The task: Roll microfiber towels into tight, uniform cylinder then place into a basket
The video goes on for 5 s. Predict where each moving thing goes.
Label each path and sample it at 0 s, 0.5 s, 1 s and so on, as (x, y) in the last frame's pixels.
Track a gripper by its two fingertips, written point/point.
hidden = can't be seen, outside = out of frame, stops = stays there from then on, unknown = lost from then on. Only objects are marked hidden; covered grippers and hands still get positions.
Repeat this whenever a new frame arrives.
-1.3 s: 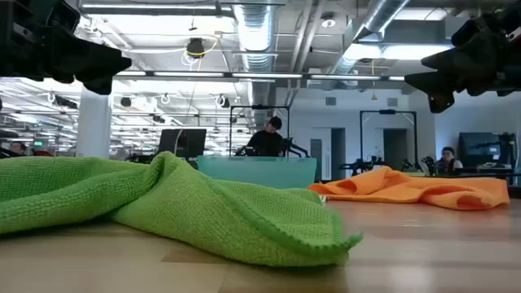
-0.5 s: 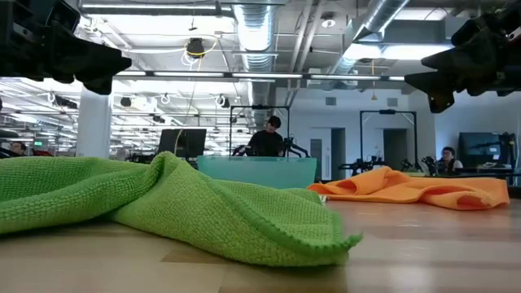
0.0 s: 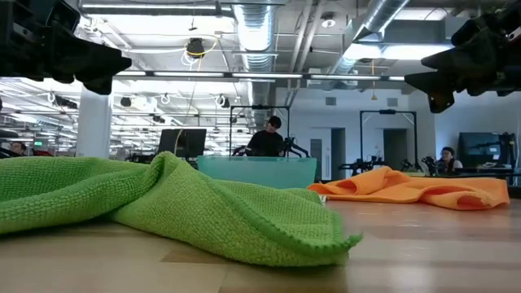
robot's right gripper: (422, 63)/(404, 81) (422, 62)/(404, 81) (422, 62)/(404, 81) (422, 63)/(404, 81) (422, 62)/(404, 80) (422, 63)/(404, 81) (421, 63)/(404, 81) (426, 60)/(406, 78) (441, 49)/(416, 71) (435, 51)/(412, 72) (434, 51)/(412, 74)

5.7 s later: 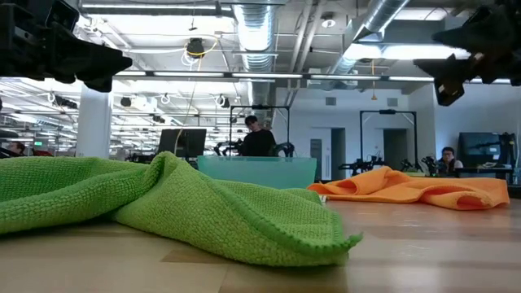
robot's left gripper: (132, 56)/(123, 50) (132, 56)/(123, 50) (132, 57)/(123, 50) (132, 57)/(123, 50) (132, 57)/(123, 51) (132, 58)/(123, 49) (131, 58)/(122, 49) (132, 59)/(122, 51) (130, 59)/(120, 49) (131, 76)/(122, 66) (132, 82)/(124, 73)
robot's right gripper: (435, 38)/(414, 62) (428, 23)/(406, 50) outside/(383, 31) outside/(359, 3) outside outside outside outside/(227, 32) outside/(220, 41) (196, 49)/(223, 120) (176, 164)/(213, 207)

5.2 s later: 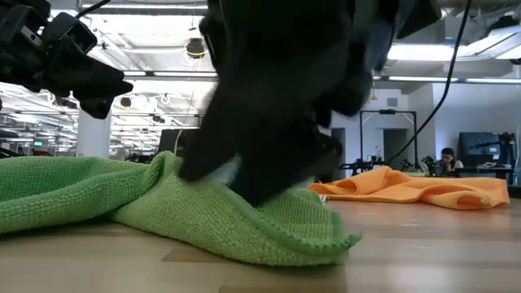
green microfiber towel: (159, 205) (166, 207) (163, 195) (165, 182) (166, 187) (166, 188) (166, 188) (167, 185) stops
robot's left gripper: (133, 81)/(124, 72) (136, 82)/(128, 73) (139, 62)/(132, 52) (158, 58)/(152, 49) (175, 73)/(167, 64) (149, 103)/(136, 99) (29, 145)/outside (67, 194)/(44, 207) (94, 177)/(79, 190) (58, 129)/(27, 134) (54, 167)/(25, 176)
robot's right gripper: (177, 185)/(216, 224) (232, 233)/(240, 239) (240, 182)/(242, 184) (250, 145)/(250, 146) (266, 157)/(267, 158) (271, 159)/(271, 160) (270, 159)/(270, 160) (264, 157)/(265, 158) (256, 152)/(257, 153) stops

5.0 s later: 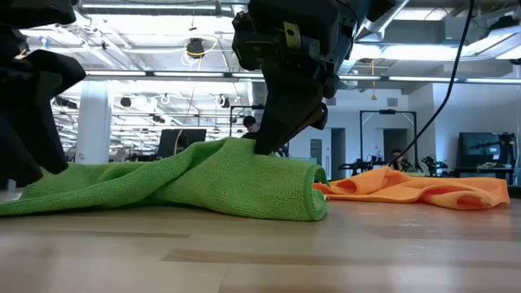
green microfiber towel: (168, 184) (168, 184) (168, 184) (170, 184) (183, 182) (196, 178) (183, 187) (179, 189) stops
robot's left gripper: (54, 167)/(25, 176) (70, 165)/(45, 174) (82, 172)/(62, 182) (76, 203)/(59, 217) (52, 178)/(51, 179) outside (17, 140)/(17, 140) (15, 140)/(15, 140) stops
robot's right gripper: (258, 153)/(259, 154) (258, 153)/(259, 154) (258, 154)/(259, 154) (266, 157)/(266, 158) (294, 159)/(294, 159) (313, 148)/(311, 152) (320, 136)/(309, 149) (421, 197)/(386, 203) (386, 170)/(360, 182) (327, 168)/(323, 179) (371, 223)/(363, 225)

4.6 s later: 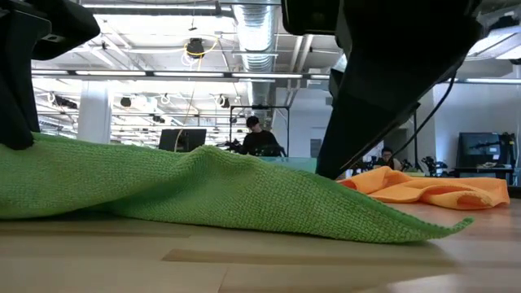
green microfiber towel: (179, 189) (179, 190) (179, 190) (177, 190) (173, 183) (174, 165) (191, 110) (182, 93) (192, 93) (198, 92) (209, 85)
robot's left gripper: (13, 140)/(13, 140) (13, 140)/(13, 140) (13, 140)/(13, 140) (4, 142)/(4, 142) outside outside outside outside outside outside outside
robot's right gripper: (329, 171)/(325, 181) (377, 222)/(367, 225) (365, 213)/(357, 215) (369, 265)/(360, 258) (369, 262)/(367, 261) (385, 188)/(384, 188) (344, 43)/(344, 43) outside outside (296, 8)/(296, 8) (280, 6)/(281, 6)

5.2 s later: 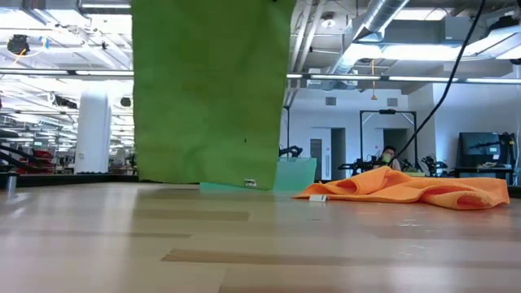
green microfiber towel: (209, 84) (183, 80) (176, 98) (228, 126) (224, 140) (187, 164) (186, 171) (185, 179) (189, 184) (191, 185) (199, 190)
robot's left gripper: outside outside outside outside outside (42, 95)/(42, 95) (79, 120)/(79, 120) (103, 137)/(103, 137) (95, 145)/(95, 145) (115, 138)/(113, 142) (107, 135)/(102, 143)
robot's right gripper: outside outside outside outside (464, 46)/(461, 48) (338, 125)/(337, 125) (307, 130)/(307, 129) (309, 150)/(309, 149) (303, 153)/(302, 152) (299, 153)/(299, 152) (293, 153)/(293, 153)

